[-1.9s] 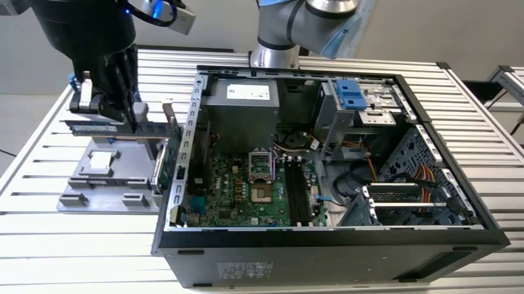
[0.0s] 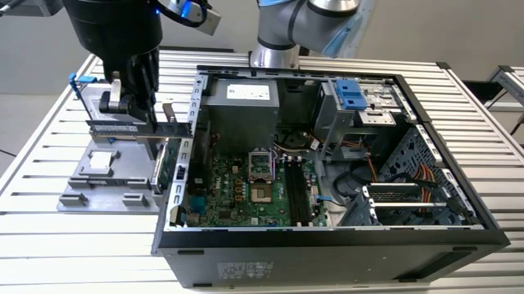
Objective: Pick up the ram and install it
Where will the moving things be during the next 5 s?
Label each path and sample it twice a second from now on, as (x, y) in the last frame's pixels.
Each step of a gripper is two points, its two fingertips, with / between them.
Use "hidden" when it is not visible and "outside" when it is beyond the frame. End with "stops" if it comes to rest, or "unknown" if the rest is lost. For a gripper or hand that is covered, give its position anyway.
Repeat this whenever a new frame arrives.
RAM stick: (140, 130) (145, 130) (150, 130) (154, 130) (160, 130) (167, 130) (173, 130) (180, 130) (187, 130) (193, 130) (199, 129)
gripper: (148, 128)/(148, 128) (154, 128)/(154, 128) (159, 128)/(159, 128) (164, 128)/(164, 128) (169, 128)/(169, 128) (174, 128)/(174, 128) (181, 128)/(181, 128) (188, 128)/(188, 128) (195, 128)/(195, 128) (202, 128)/(202, 128) (208, 128)/(208, 128)

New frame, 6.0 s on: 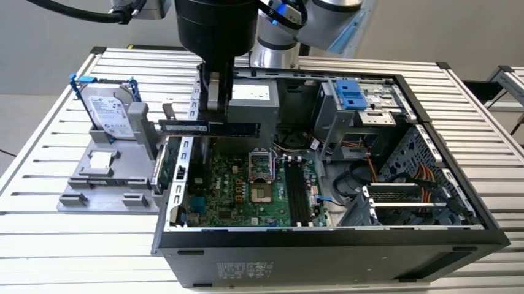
RAM stick: (210, 129) (215, 129) (219, 129) (224, 129) (235, 129) (238, 129) (243, 129) (250, 129) (256, 129) (262, 129) (267, 129)
gripper: (218, 128)/(218, 128) (222, 128)/(222, 128) (226, 128)/(226, 128) (230, 128)/(230, 128) (234, 128)/(234, 128) (247, 128)/(247, 128) (251, 128)/(251, 128) (258, 128)/(258, 128) (265, 128)/(265, 128) (270, 128)/(270, 128) (275, 129)/(275, 129)

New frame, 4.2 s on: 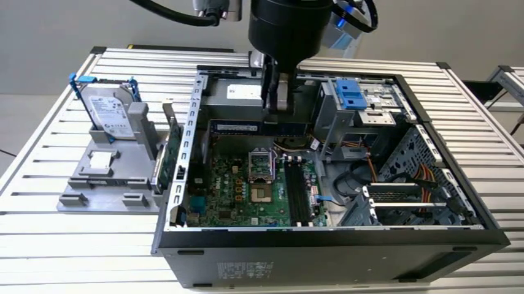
RAM stick: (259, 129) (264, 129) (267, 129) (269, 129) (270, 129) (274, 129) (278, 129) (282, 129) (287, 129) (291, 129) (296, 130)
gripper: (267, 128)/(267, 128) (273, 129)/(273, 129) (276, 129)/(276, 129) (278, 129)/(278, 129) (278, 129)/(278, 129) (279, 129)/(279, 129) (284, 129)/(284, 129) (289, 129)/(289, 129) (295, 129)/(295, 129) (300, 129)/(300, 129) (304, 129)/(304, 129)

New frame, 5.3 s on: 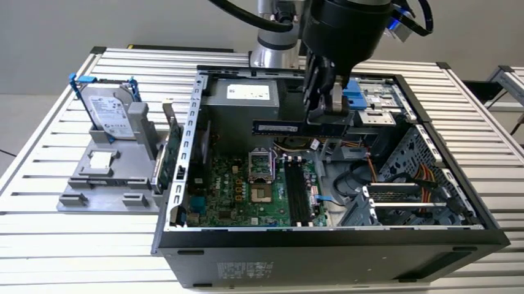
RAM stick: (299, 130) (301, 130) (303, 130) (305, 130) (307, 130) (311, 130) (315, 130) (317, 126) (318, 123) (319, 120) (320, 118)
gripper: (307, 129)/(307, 129) (311, 129)/(311, 129) (314, 129)/(314, 129) (314, 129)/(314, 129) (315, 129)/(315, 129) (318, 130)/(318, 130) (323, 129)/(323, 129) (325, 126)/(325, 126) (325, 122)/(325, 122) (325, 119)/(325, 119) (326, 118)/(326, 118)

